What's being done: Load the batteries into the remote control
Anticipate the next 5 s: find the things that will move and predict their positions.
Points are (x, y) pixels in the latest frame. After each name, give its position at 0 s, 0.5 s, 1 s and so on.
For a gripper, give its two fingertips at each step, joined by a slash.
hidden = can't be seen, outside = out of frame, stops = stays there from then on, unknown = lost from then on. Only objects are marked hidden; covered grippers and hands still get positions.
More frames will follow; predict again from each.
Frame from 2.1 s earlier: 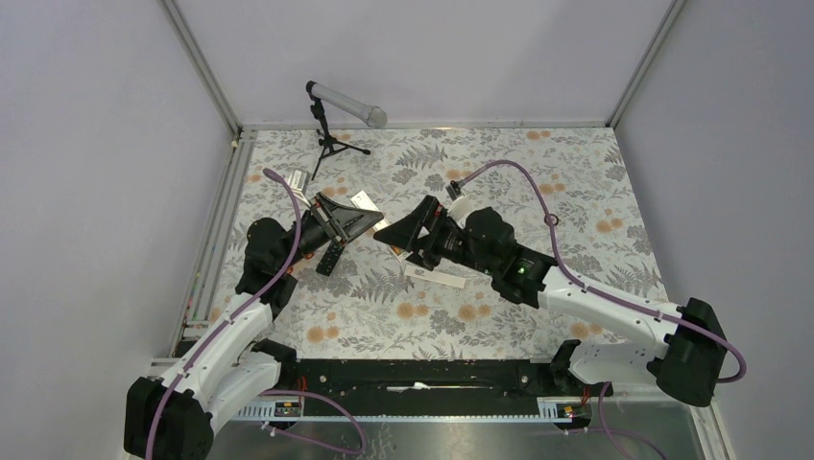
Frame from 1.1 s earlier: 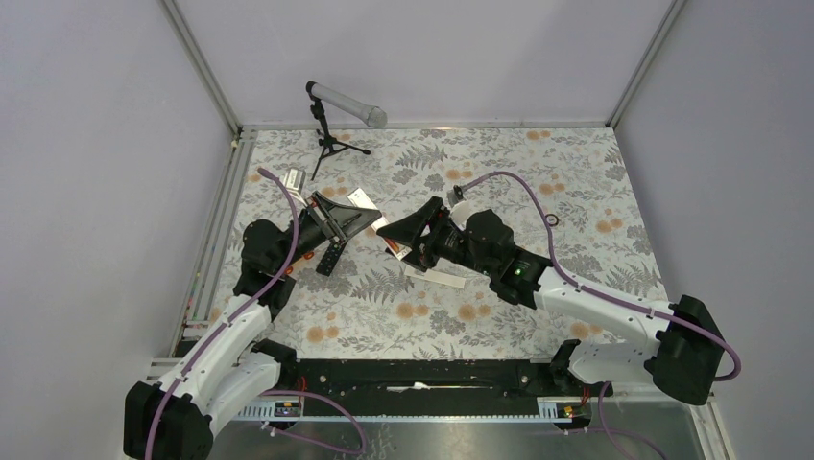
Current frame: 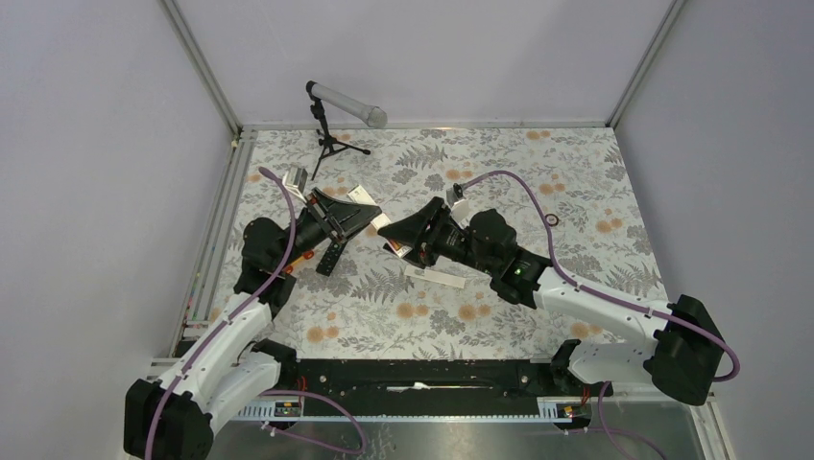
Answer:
white remote control: (379, 221) (379, 224) (372, 229) (360, 234) (360, 232) (359, 230) (359, 230) (361, 231) (394, 247) stops
robot's left gripper: (380, 209)/(379, 206) (378, 212)/(378, 210) (366, 218)/(369, 216) (356, 223)/(361, 222) (356, 223)/(360, 221) (355, 221)/(359, 219) (355, 221)/(359, 220) (358, 221)/(362, 220) (394, 238)/(397, 235) stops
robot's right gripper: (379, 229)/(385, 243) (393, 223)/(403, 238) (426, 221)/(446, 223) (486, 248)/(507, 245) (492, 257)/(513, 249) (490, 259)/(506, 252) (496, 257)/(499, 256) (495, 241)/(498, 240) (433, 244)/(435, 243) (407, 269)/(410, 267) (408, 262)/(412, 260)

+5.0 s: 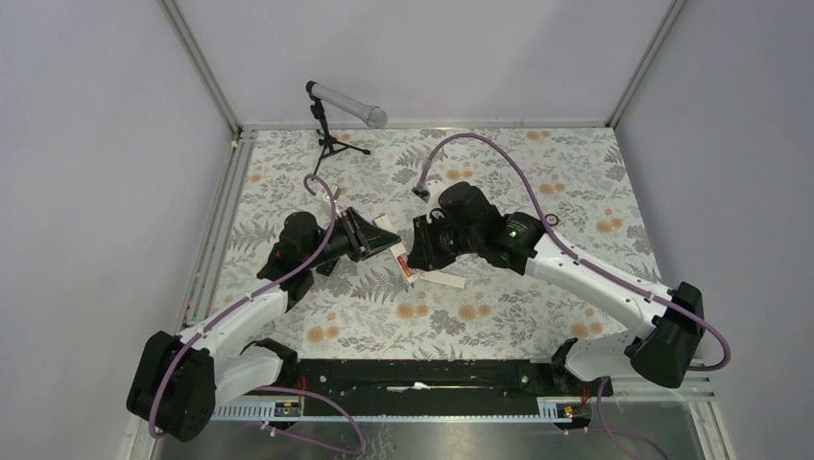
white remote control: (396, 249) (396, 249) (396, 249) (393, 244) (388, 235) (381, 227) stops
robot's left gripper: (397, 239)/(399, 236) (397, 240)/(399, 237) (397, 240)/(399, 237) (393, 237)/(395, 233) (390, 226)/(390, 222) (384, 217)/(381, 212) stops
robot's right gripper: (408, 263)/(412, 262) (408, 269)/(413, 267) (407, 267)/(413, 264) (401, 257)/(414, 251) (400, 246)/(425, 242) (393, 238)/(410, 236) (395, 235)/(405, 233) (395, 234)/(401, 232) (393, 232)/(399, 231) stops

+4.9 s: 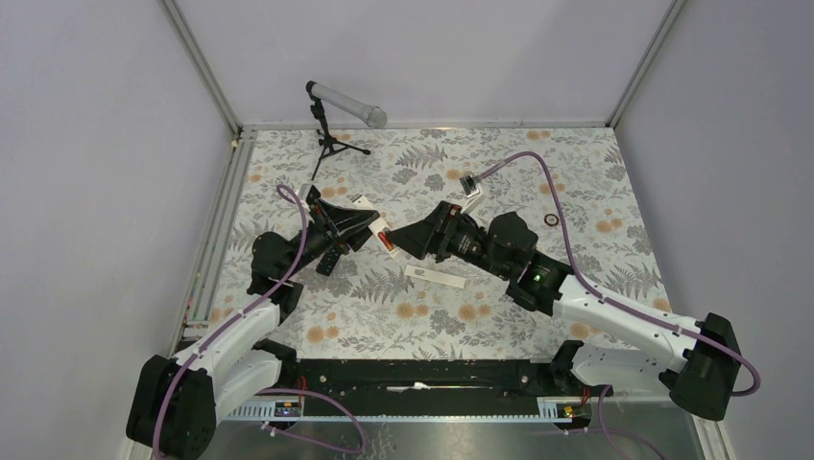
white remote control: (379, 226) (379, 226) (379, 226) (377, 226) (376, 229) (378, 236) (378, 236) (378, 236) (375, 237) (371, 236) (379, 249)
robot's left gripper: (381, 217)/(377, 211) (381, 217)/(378, 211) (381, 217)/(378, 211) (381, 215)/(378, 210) (380, 216)/(380, 213) (382, 223)/(383, 222) (383, 224)/(384, 223) (383, 223)/(384, 222) (377, 222)/(380, 220) (370, 222)/(373, 219) (360, 232)/(375, 216)
robot's right gripper: (387, 233)/(401, 233) (389, 236)/(399, 235) (388, 238)/(396, 237) (388, 238)/(393, 238) (381, 236)/(394, 239) (386, 250)/(397, 245) (391, 253)/(394, 251) (385, 253)/(399, 248) (372, 246)/(398, 231) (369, 263)/(384, 250) (375, 261)/(384, 252)

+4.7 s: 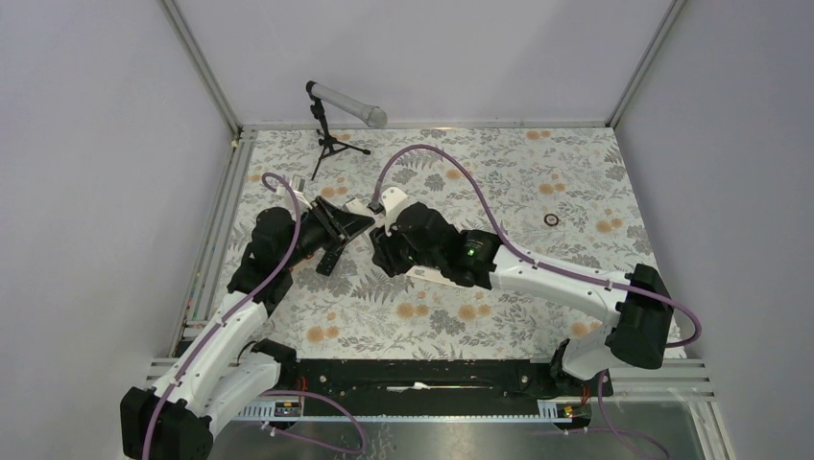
white remote control: (371, 236) (386, 261) (400, 290) (411, 304) (417, 313) stops
robot's left gripper: (369, 222)/(372, 219) (341, 234)/(358, 215) (316, 233)/(336, 213) (320, 235)/(340, 216) (325, 241)/(344, 222) (346, 258)/(366, 241) (376, 269)/(393, 258) (390, 266)/(404, 257) (402, 267)/(414, 261) (407, 270)/(416, 263) (415, 271)/(424, 264)
robot's right gripper: (374, 259)/(384, 250) (387, 271)/(395, 261) (420, 304)/(425, 292) (433, 321)/(436, 310) (439, 334)/(445, 309) (434, 270)/(460, 259) (457, 280)/(476, 285) (456, 279)/(472, 284) (453, 274)/(467, 279) (452, 275)/(466, 280) (454, 288)/(467, 292)

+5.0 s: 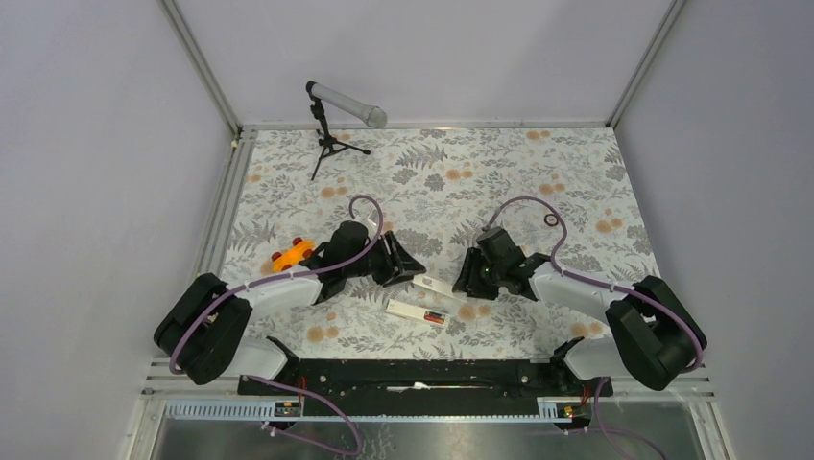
white battery cover: (441, 288) (439, 297) (438, 306) (436, 302) (440, 298) (430, 292) (425, 295) (421, 283) (423, 276) (432, 301) (432, 311)
robot's left gripper: (416, 275)/(425, 269) (414, 296)/(423, 290) (413, 313)/(419, 308) (415, 306)/(416, 305) (424, 297)/(425, 297) (405, 289)/(406, 289) (398, 286)/(398, 286) (395, 276)/(396, 276) (393, 271)/(393, 270) (363, 282)/(384, 271) (356, 305)/(379, 291)
robot's right gripper: (453, 289)/(467, 293) (453, 295)/(466, 298) (453, 298)/(466, 301) (452, 298)/(464, 301) (446, 286)/(472, 290) (444, 290)/(461, 287) (443, 298)/(445, 295) (442, 296)/(444, 295) (445, 280)/(446, 280) (451, 303)/(451, 303) (451, 312)/(451, 312)

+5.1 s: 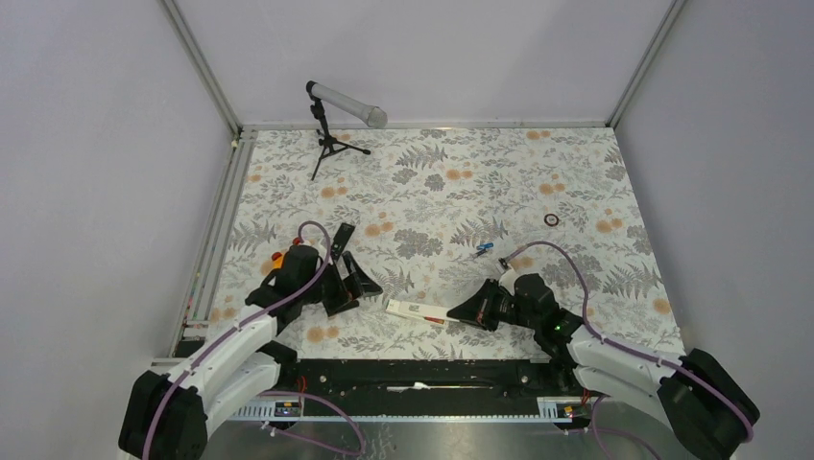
robot's left gripper: (358, 303)/(380, 289) (366, 299)/(382, 288) (369, 304)/(385, 293) (372, 304)/(387, 293) (372, 305)/(387, 295) (373, 308)/(388, 298) (377, 309)/(392, 301) (380, 311)/(393, 304) (383, 310)/(397, 304) (388, 309)/(402, 304) (391, 309)/(401, 306)

